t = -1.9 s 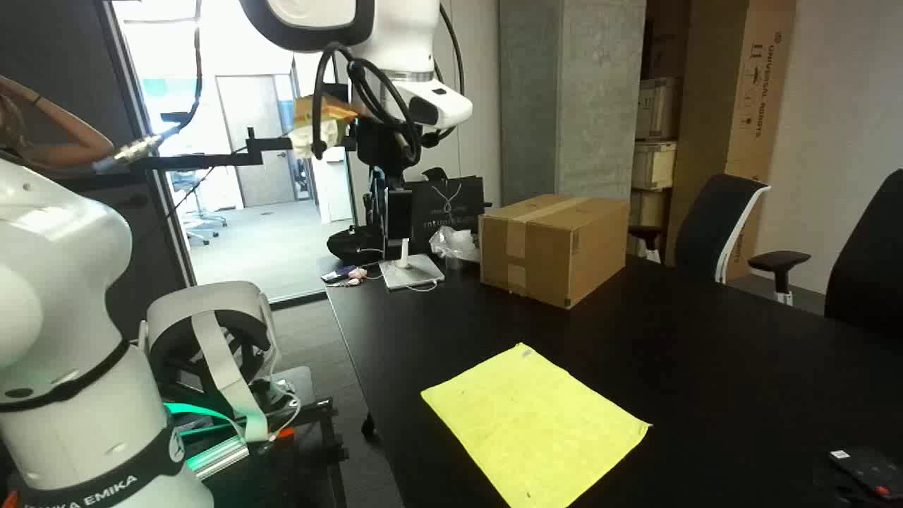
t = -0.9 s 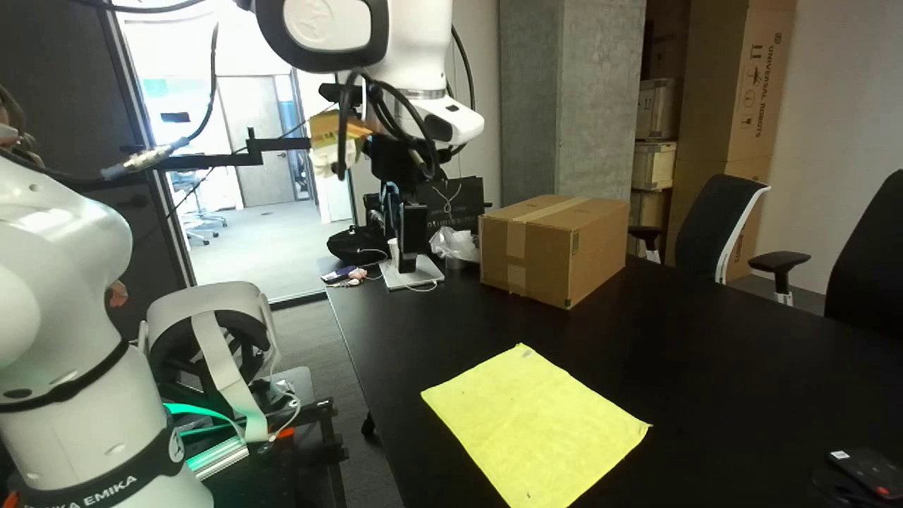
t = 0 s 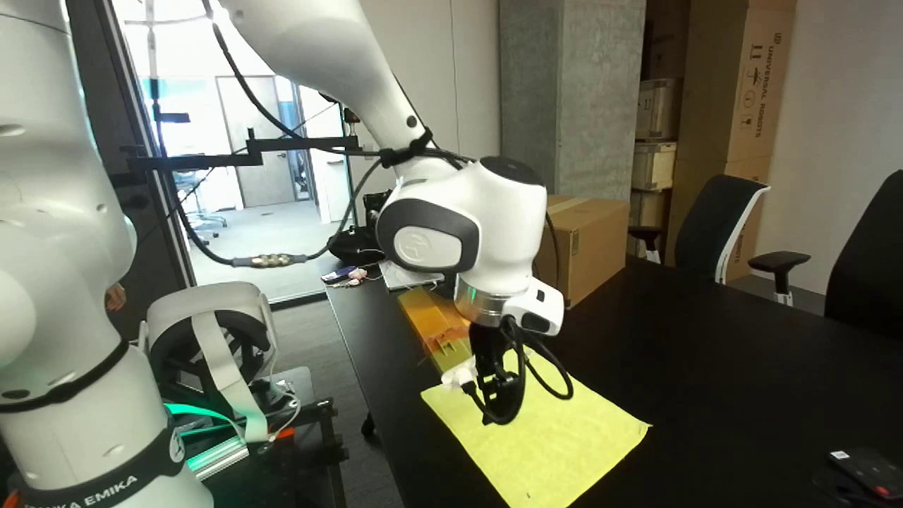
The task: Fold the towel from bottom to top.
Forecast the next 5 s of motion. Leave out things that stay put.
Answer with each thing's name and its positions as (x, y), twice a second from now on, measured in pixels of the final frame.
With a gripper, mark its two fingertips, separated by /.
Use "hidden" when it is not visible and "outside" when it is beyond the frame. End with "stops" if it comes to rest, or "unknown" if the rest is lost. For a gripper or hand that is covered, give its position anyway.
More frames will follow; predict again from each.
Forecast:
yellow towel: (535, 426) (535, 426) (535, 426) (535, 426) (535, 426) (535, 426) (536, 425) (532, 424) (530, 423) (535, 418) (552, 416)
gripper: (489, 420)/(459, 376) (518, 465)/(485, 419) (545, 502)/(509, 455) outside/(525, 482) outside/(524, 482) outside/(529, 485) (546, 505)/(534, 490) (511, 480)/(510, 478) (492, 465)/(491, 463) (520, 423)/(519, 421) (572, 403)/(571, 401)

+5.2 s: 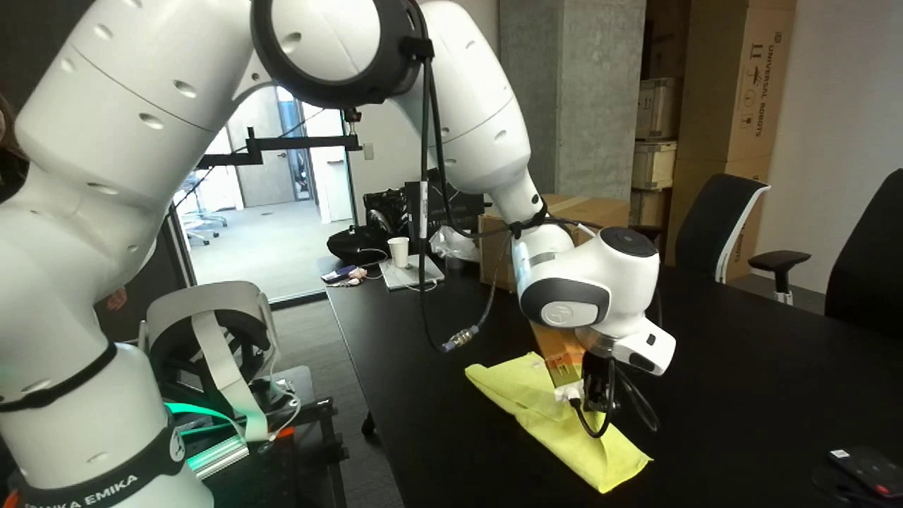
gripper: (589, 410)/(588, 409) (618, 431)/(612, 414) (585, 400)/(566, 368) (511, 386)/(486, 360) (497, 379)/(464, 365) (507, 364)/(472, 359) (503, 371)/(468, 366) (497, 375)/(463, 369) (486, 375)/(453, 369) stops

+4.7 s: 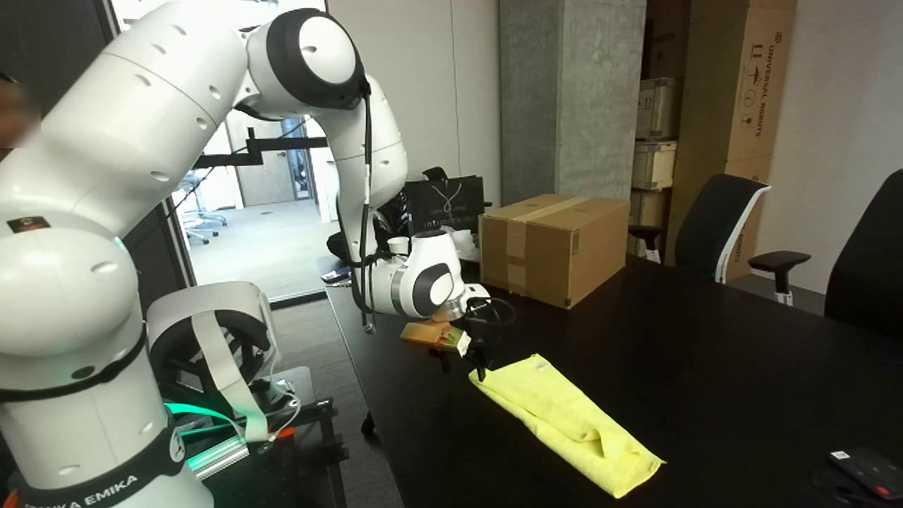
yellow towel: (567, 422) (567, 422) (567, 422) (567, 422) (567, 422) (567, 422) (567, 422) (567, 422) (568, 421) (569, 416) (572, 405)
gripper: (481, 378)/(448, 371) (488, 375)/(455, 369) (495, 378)/(462, 372) (500, 381)/(467, 374) (503, 385)/(470, 377) (506, 387)/(475, 380) (508, 385)/(481, 379) (507, 384)/(491, 380) (504, 379)/(503, 379) (520, 353)/(519, 353) (543, 326)/(541, 326)

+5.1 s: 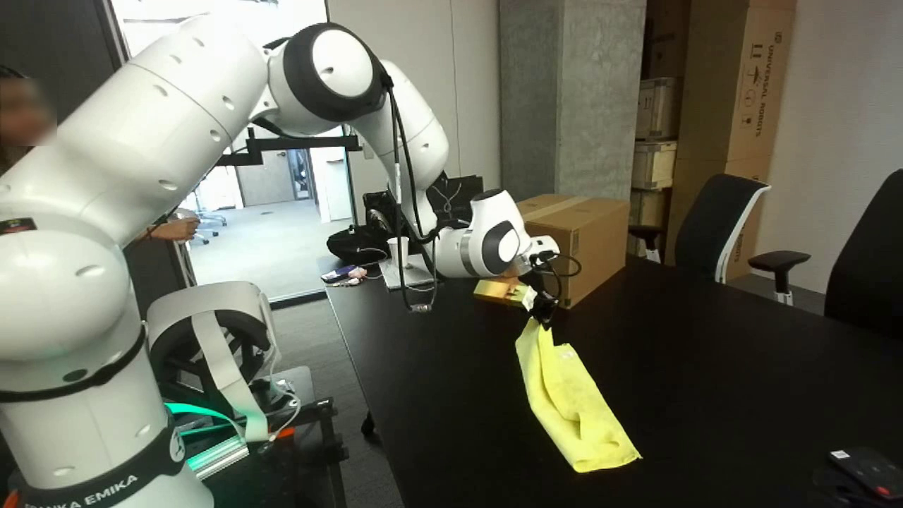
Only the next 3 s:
gripper: (548, 328)/(546, 328) (577, 345)/(576, 345) (589, 346)/(574, 340) (592, 329)/(568, 314) (582, 313)/(564, 291) (528, 280)/(511, 256) (464, 227)/(448, 205)

